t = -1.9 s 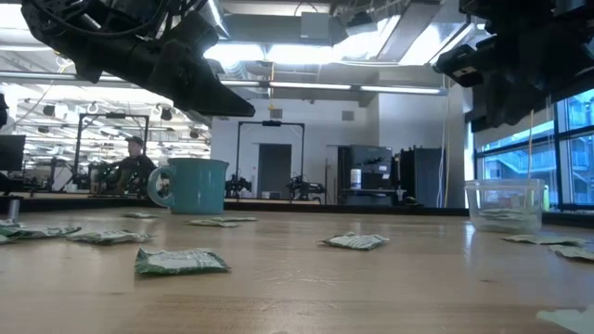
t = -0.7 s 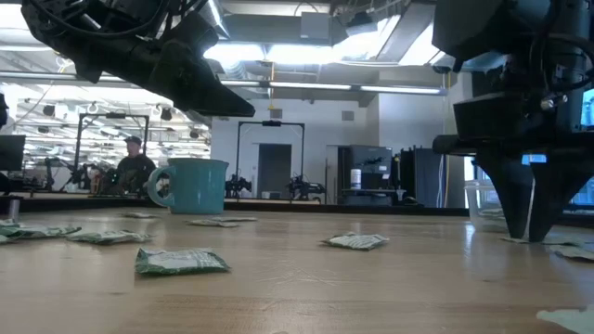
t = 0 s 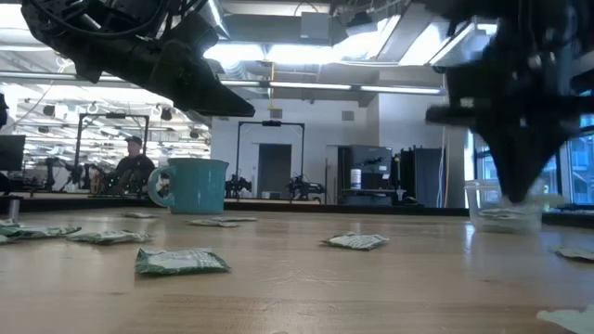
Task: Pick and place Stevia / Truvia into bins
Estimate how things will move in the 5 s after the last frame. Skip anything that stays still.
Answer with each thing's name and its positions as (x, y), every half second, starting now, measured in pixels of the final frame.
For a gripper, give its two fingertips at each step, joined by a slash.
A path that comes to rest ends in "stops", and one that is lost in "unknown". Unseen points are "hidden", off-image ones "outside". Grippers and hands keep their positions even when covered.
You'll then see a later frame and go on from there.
pale green sweetener packet: (536, 199) (518, 196) (500, 193) (501, 209) stops
pale green sweetener packet: (575, 252) (575, 252) (575, 252) (575, 252) (575, 252) (575, 252) (575, 252) (575, 252) (574, 247) (572, 242) (527, 160)
robot's right gripper: (515, 197)/(515, 197) (498, 156)/(498, 156) (491, 184)/(491, 184) (498, 184)/(492, 182) (482, 144)/(474, 144) (493, 159)/(483, 158) (546, 201)/(528, 198) (585, 230)/(563, 227) outside/(579, 251) (590, 252)/(588, 251) (530, 157)/(530, 157)

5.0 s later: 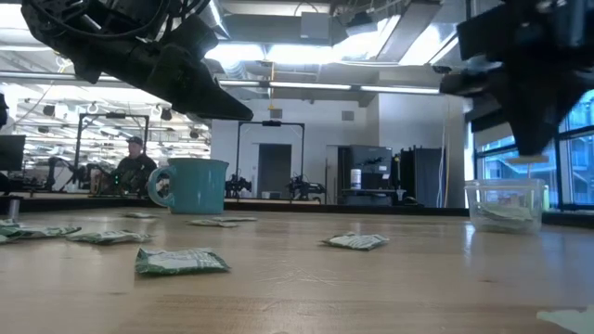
pale green sweetener packet: (527, 160) (501, 176) (503, 195) (505, 209) stops
robot's right gripper: (530, 157)/(530, 157) (504, 174)/(504, 174) (510, 188)/(508, 188) (504, 171)/(497, 170) (405, 119)/(399, 121) (397, 95)/(389, 98) (371, 109)/(366, 110) (379, 118)/(375, 120) (376, 73)/(369, 77) (477, 56)/(458, 65) (576, 159)/(538, 161)

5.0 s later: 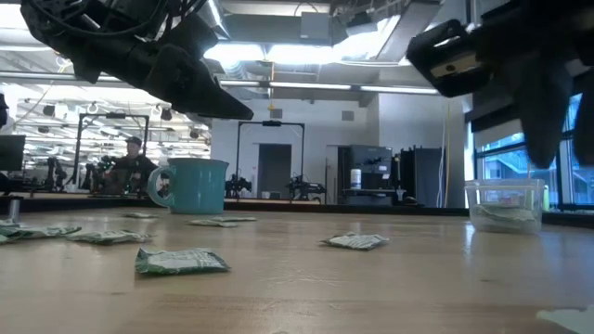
pale green sweetener packet: (577, 321) (577, 321) (577, 321) (569, 320) hidden hidden (518, 144) (511, 170) (506, 195) (506, 206) (506, 206)
robot's right gripper: (576, 159)/(538, 161) outside/(554, 196) outside outside outside (503, 33)/(503, 34) (509, 100)/(509, 100) (510, 175)/(510, 175) (508, 187)/(507, 187) (501, 170)/(497, 170) (404, 66)/(399, 72)

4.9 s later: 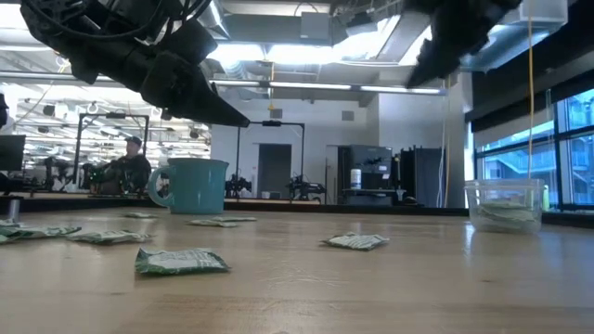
printed white and green packet: (355, 241) (355, 241) (355, 241) (355, 241) (345, 238) (400, 225) (454, 212) (509, 199) stops
robot's left gripper: (248, 124)/(246, 123) (248, 124)/(246, 123) (248, 124)/(246, 123) (248, 124)/(246, 123) (248, 125)/(246, 124) (248, 125)/(246, 124) (248, 125)/(246, 124) (248, 125)/(246, 124) (248, 125)/(246, 124) (245, 133)/(242, 131) (234, 183)/(235, 184)
robot's right gripper: (411, 79)/(407, 85) (383, 93)/(376, 98) (372, 198)/(363, 197) (372, 213)/(362, 213) (372, 241)/(369, 240) (396, 152)/(395, 152) (502, 154)/(502, 154) (520, 196)/(520, 196) (514, 188)/(512, 187) (500, 116)/(497, 121) (491, 87)/(486, 94)

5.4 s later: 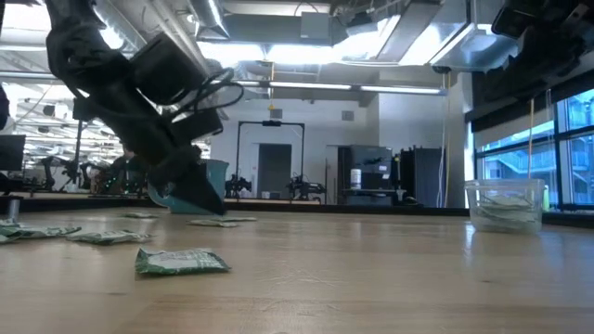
pale green Stevia packet: (234, 219) (237, 218) (244, 208) (275, 155) (313, 78) (324, 52) (323, 50) (324, 50) (326, 50) (328, 55) (422, 109)
robot's left gripper: (224, 212)/(225, 215) (222, 225)/(222, 227) (225, 224)/(225, 224) (269, 145)/(269, 145) (308, 54)/(308, 54) (309, 49)/(309, 48) (308, 47)/(308, 47) (308, 47)/(308, 47) (308, 47)/(308, 47) (309, 49)/(308, 45) (306, 101)/(304, 95)
robot's right gripper: (491, 93)/(487, 99) (491, 93)/(487, 99) (491, 93)/(487, 99) (474, 67)/(469, 74) (434, 37)/(421, 51) (384, 22)/(373, 25) (347, 34)/(339, 35) (343, 46)/(334, 47) (341, 48)/(337, 48) (341, 54)/(341, 54) (432, 91)/(432, 92)

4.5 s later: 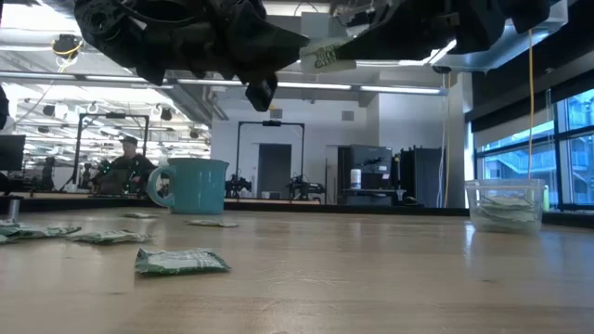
pale green Stevia packet: (328, 55) (422, 109) (486, 151) (506, 175) (510, 187) (510, 196) stops
pale green sweetener packet: (213, 224) (213, 224) (213, 224) (213, 224) (213, 224) (213, 224) (211, 223) (208, 222) (201, 221) (249, 176) (287, 140)
robot's left gripper: (309, 49)/(308, 45) (306, 101)/(304, 95) (304, 113)/(304, 108) (304, 113)/(304, 108) (304, 113)/(304, 108) (303, 115)/(303, 110) (234, 200)/(231, 199) (203, 219)/(198, 221) (196, 222)/(195, 222) (210, 215)/(210, 215) (291, 121)/(291, 121)
robot's right gripper: (341, 54)/(341, 54) (432, 91)/(432, 92) (499, 138)/(499, 139) (511, 166)/(510, 166) (512, 172)/(511, 173) (493, 168)/(493, 166) (489, 167)/(489, 164) (487, 166)/(488, 164) (487, 166)/(487, 164) (479, 164)/(479, 162) (406, 112)/(401, 112)

